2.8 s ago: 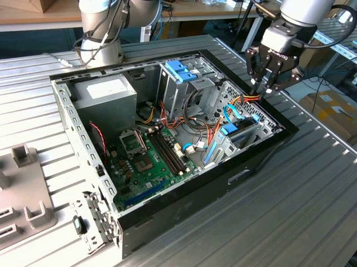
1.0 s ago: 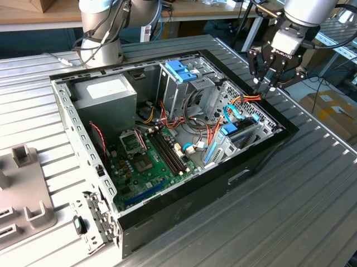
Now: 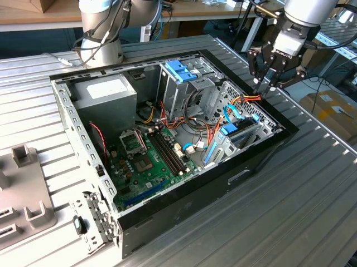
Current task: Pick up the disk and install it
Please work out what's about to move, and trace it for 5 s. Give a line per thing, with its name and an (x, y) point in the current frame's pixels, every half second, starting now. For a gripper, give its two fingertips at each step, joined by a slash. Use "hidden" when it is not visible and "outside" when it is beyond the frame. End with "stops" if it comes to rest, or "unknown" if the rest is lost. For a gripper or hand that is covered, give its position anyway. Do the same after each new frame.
gripper: (257, 90)/(264, 94) (257, 90)/(265, 94) (257, 90)/(265, 94) (258, 90)/(265, 94) (258, 91)/(266, 94) (259, 91)/(266, 94) (259, 91)/(267, 94) (261, 94)/(269, 96) stops

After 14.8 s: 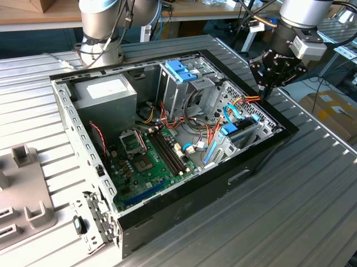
multicolored SATA power cable: (243, 99) (244, 98) (242, 98) (237, 100) (236, 100) stops
gripper: (262, 96)/(265, 96) (264, 93)/(267, 93) (264, 93)/(266, 93) (257, 95)/(260, 95) (256, 97)/(259, 97) stops

